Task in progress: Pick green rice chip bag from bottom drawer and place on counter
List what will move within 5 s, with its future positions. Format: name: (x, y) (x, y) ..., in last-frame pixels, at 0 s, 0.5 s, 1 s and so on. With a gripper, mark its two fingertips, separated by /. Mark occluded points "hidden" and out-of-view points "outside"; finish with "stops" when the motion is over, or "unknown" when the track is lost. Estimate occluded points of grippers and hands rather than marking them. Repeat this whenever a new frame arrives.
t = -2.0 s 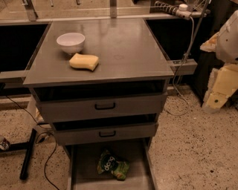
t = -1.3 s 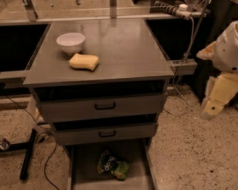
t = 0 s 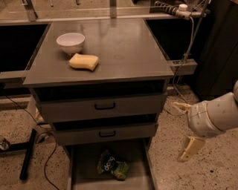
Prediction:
robot gripper with tan fingers: (173, 104)/(180, 161) (168, 108)/(175, 163) (160, 117)/(164, 167) (154, 123)/(155, 169) (150, 129)/(147, 170) (147, 131)/(145, 171) (140, 137)/(138, 174) (136, 144)/(134, 178) (133, 149)/(131, 181) (131, 150)/(129, 182) (127, 153)/(125, 183)

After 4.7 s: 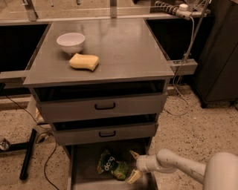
green rice chip bag: (113, 166) (113, 166) (113, 166) (112, 166) (111, 168) (111, 168) (110, 167) (110, 167) (112, 167) (115, 165) (122, 160)
robot gripper with tan fingers: (130, 151)/(129, 183) (125, 154)/(123, 184) (121, 155)/(119, 185) (118, 157)/(116, 184) (116, 162)/(114, 179) (115, 162)/(113, 176) (115, 163)/(113, 175) (115, 163)/(113, 175) (117, 163)/(116, 173) (121, 160)/(120, 171) (129, 156)/(128, 167)

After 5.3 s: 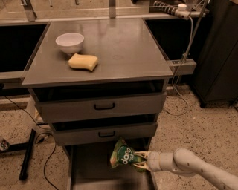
green rice chip bag: (128, 156) (134, 148) (137, 141) (139, 135) (139, 126) (141, 104) (146, 81) (148, 73) (145, 69) (139, 54) (135, 44)
robot gripper with tan fingers: (134, 153)/(133, 164) (141, 145)/(141, 157) (144, 137)/(145, 149) (146, 130)/(147, 143) (145, 121)/(148, 135) (147, 97)/(151, 112) (153, 72)/(158, 88) (156, 64)/(160, 80) (153, 60)/(157, 75) (147, 45)/(150, 60) (144, 36)/(143, 49)

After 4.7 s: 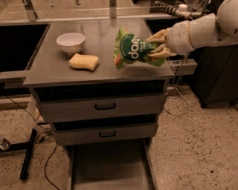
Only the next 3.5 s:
green rice chip bag: (138, 49) (134, 41) (130, 39) (127, 41) stops
robot gripper with tan fingers: (145, 40)/(147, 55) (143, 34)/(141, 47) (139, 32)/(135, 44) (135, 34)/(130, 45) (133, 35)/(128, 45) (132, 35)/(127, 46) (137, 30)/(126, 53) (141, 24)/(125, 61)

